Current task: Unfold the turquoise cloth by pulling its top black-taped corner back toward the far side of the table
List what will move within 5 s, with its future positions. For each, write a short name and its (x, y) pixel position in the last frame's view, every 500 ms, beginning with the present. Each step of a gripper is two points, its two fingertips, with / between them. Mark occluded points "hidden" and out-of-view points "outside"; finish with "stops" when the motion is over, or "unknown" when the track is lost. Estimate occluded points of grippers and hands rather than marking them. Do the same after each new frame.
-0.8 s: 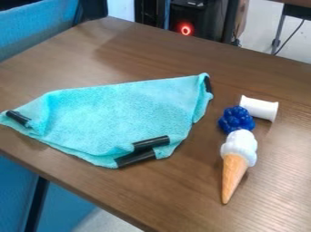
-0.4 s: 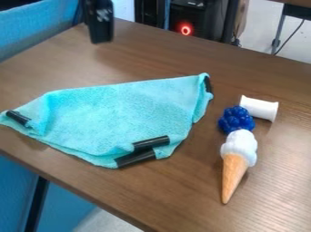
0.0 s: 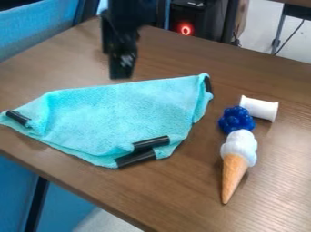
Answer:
turquoise cloth with black-taped corners: (118, 118) (118, 118) (118, 118) (118, 118) (117, 116) (117, 116) (117, 116) (116, 113) (113, 106) (107, 98) (104, 95)
black robot gripper: (121, 78)/(116, 61) (137, 117)/(132, 99) (143, 149)/(138, 129) (146, 159)/(140, 141) (147, 164)/(141, 152) (140, 144)/(135, 134) (132, 123)/(128, 117) (115, 97)/(112, 92) (91, 63)/(88, 58) (82, 38)/(78, 34) (82, 30)/(79, 26)

